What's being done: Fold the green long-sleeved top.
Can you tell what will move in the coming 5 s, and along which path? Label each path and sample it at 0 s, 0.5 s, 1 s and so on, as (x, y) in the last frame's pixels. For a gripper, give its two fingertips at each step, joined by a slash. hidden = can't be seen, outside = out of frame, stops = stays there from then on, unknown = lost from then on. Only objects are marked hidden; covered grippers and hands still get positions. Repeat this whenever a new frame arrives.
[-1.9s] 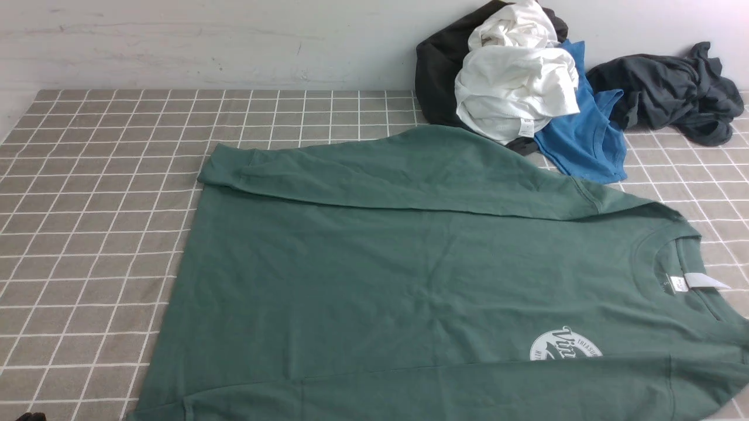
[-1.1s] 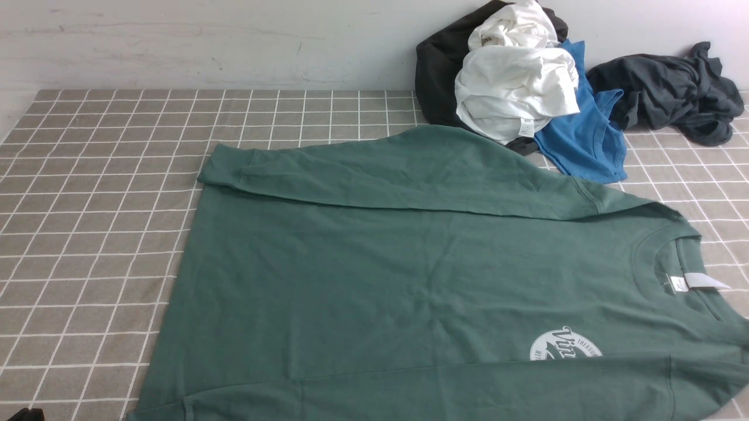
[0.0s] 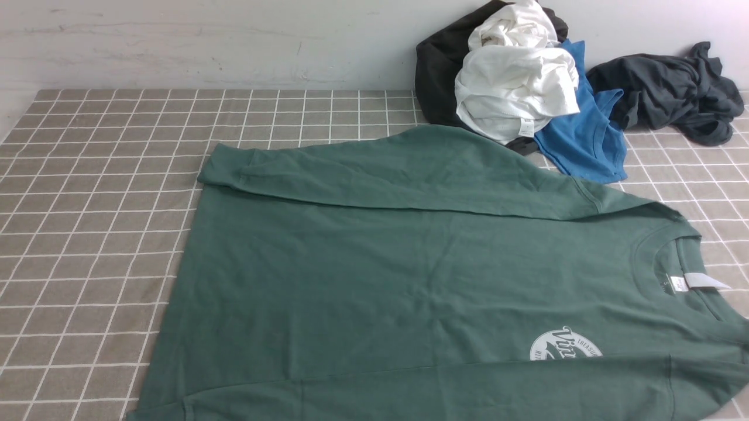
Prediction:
robot's left gripper: outside (75, 317)/(78, 318) (99, 408)/(138, 408) (125, 414)/(134, 413) outside (118, 256)/(119, 256) (171, 223)/(185, 224) (204, 159)/(229, 159) (214, 171)/(223, 170) (186, 128)/(188, 128) (127, 283)/(145, 285)
robot's right gripper: outside outside (632, 368)/(632, 367) (625, 364)/(626, 364) (621, 363)/(621, 362) (621, 362)/(622, 362) (618, 361)/(618, 361) (616, 352)/(617, 351) (615, 339)/(616, 339) stops

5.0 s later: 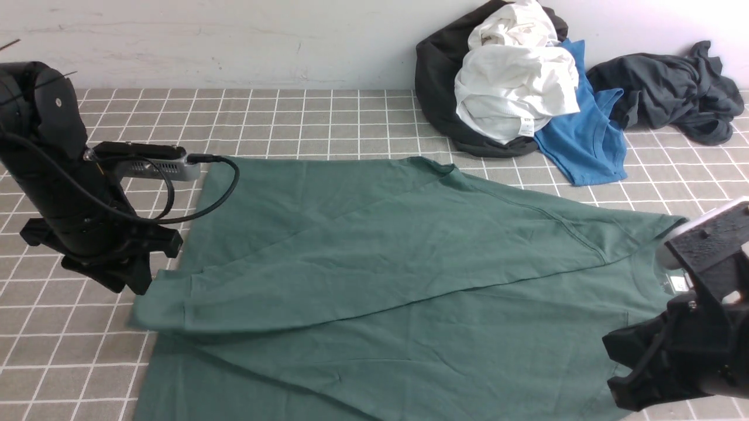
green long-sleeved top: (417, 299) (417, 299) (417, 299) (417, 299) (417, 299) (413, 288) (396, 254) (399, 228) (407, 226) stops
robot's left gripper: (127, 283)/(145, 285) outside outside outside outside outside (158, 231)/(158, 231) (195, 140)/(197, 140) (166, 124)/(198, 135) (253, 155)/(253, 156) (245, 146)/(245, 146)
robot's right gripper: (614, 344)/(614, 344) (615, 362)/(615, 362) (593, 373)/(593, 373) (604, 359)/(609, 350) outside/(645, 376) (647, 381)/(647, 378) (625, 229)/(626, 227) (559, 171)/(561, 168) (553, 149)/(570, 137) (441, 201)/(441, 201) (489, 108)/(490, 108)

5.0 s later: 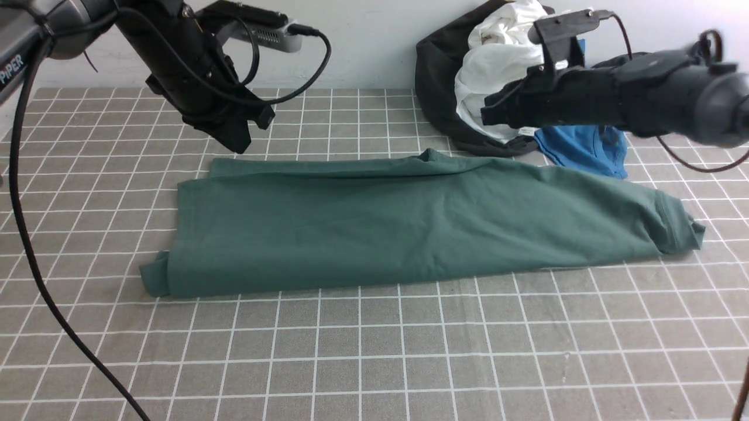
green long-sleeved top: (408, 223) (408, 223) (408, 223) (408, 223) (408, 222) (408, 221) (408, 220) (408, 220) (408, 220) (449, 216) (500, 212)
robot's left gripper: (245, 146)/(245, 146) (251, 205)/(251, 205) (225, 191)/(228, 191) (188, 192)/(210, 194) (201, 144)/(202, 144) (163, 139)/(193, 146) (124, 39)/(139, 43) (96, 230)/(106, 232) (87, 305)/(98, 308) (65, 290)/(77, 293) (65, 282)/(77, 284)
robot's right gripper: (489, 108)/(490, 108) (671, 208)/(672, 208) (550, 191)/(551, 191) (486, 206)/(487, 206) (476, 179)/(477, 179) (417, 159)/(417, 159) (503, 73)/(503, 73) (627, 185)/(659, 182) (661, 230)/(700, 235) (717, 170)/(724, 170) (604, 69)/(611, 70)

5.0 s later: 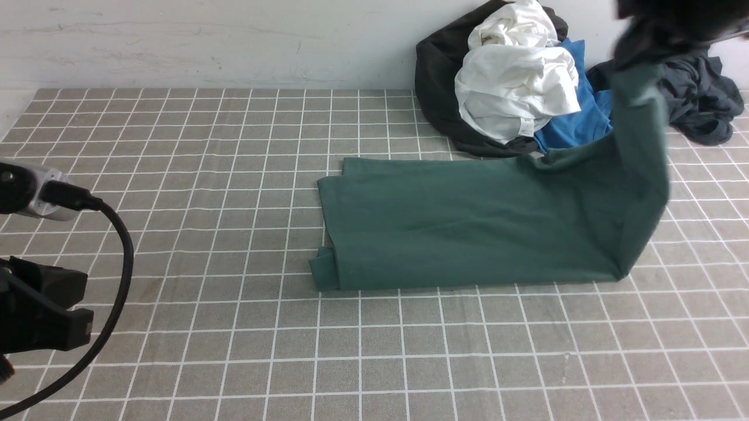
green long-sleeved top: (500, 212) (454, 225) stops
robot's left gripper: (65, 282)/(77, 284) (67, 281)/(79, 284) (14, 251)/(29, 257) outside outside outside outside outside/(6, 310) outside/(8, 312) outside/(8, 312) outside
robot's right gripper: (604, 69)/(611, 70) (353, 185)/(360, 184) (372, 190)/(393, 185) (323, 205)/(323, 205) outside (577, 322)/(577, 322) outside outside outside stops

